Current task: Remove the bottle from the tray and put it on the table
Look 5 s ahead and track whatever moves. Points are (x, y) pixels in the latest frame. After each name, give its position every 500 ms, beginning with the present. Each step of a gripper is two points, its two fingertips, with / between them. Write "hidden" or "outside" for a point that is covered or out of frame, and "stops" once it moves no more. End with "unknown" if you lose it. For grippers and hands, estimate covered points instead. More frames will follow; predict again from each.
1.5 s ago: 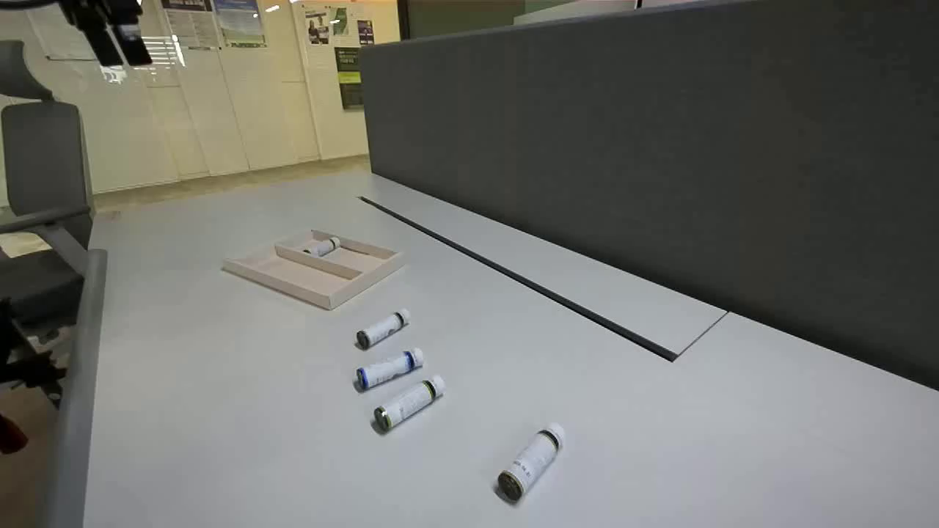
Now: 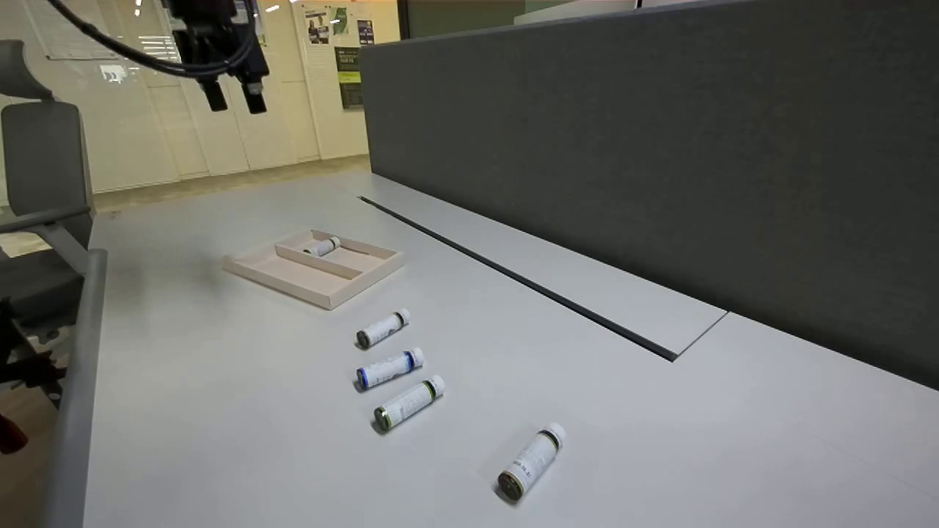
small white bottle with dark base: (321, 248) (321, 248) (321, 248) (321, 248) (321, 248) (321, 248) (321, 248) (320, 245) (325, 235) (336, 236) (340, 280)
gripper: (259, 111)/(222, 110) (299, 155)/(260, 153) (306, 175)/(267, 171) (308, 198)/(272, 189) (320, 246)/(287, 231) (330, 249)/(296, 236) (329, 256)/(304, 247) (324, 255)/(315, 251) (325, 234)/(315, 230) (342, 242)/(332, 237) (340, 290)/(331, 284)

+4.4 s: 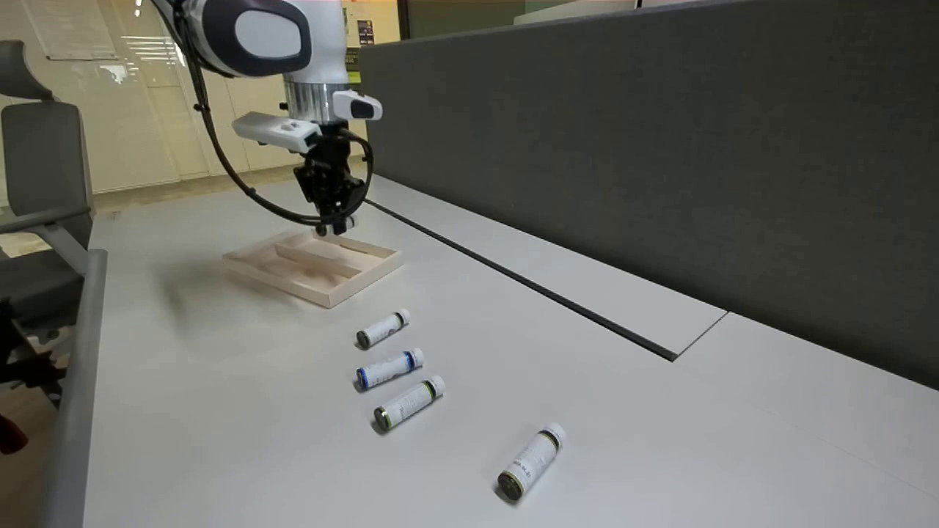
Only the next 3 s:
small white bottle with dark base: (335, 226) (340, 273) (337, 305) (334, 321) (332, 335) stops
gripper: (340, 233)/(330, 229) (341, 282)/(332, 276) (338, 314)/(329, 307) (336, 337)/(328, 329) (333, 344)/(325, 336) (334, 349)/(319, 331) (328, 323)/(302, 296)

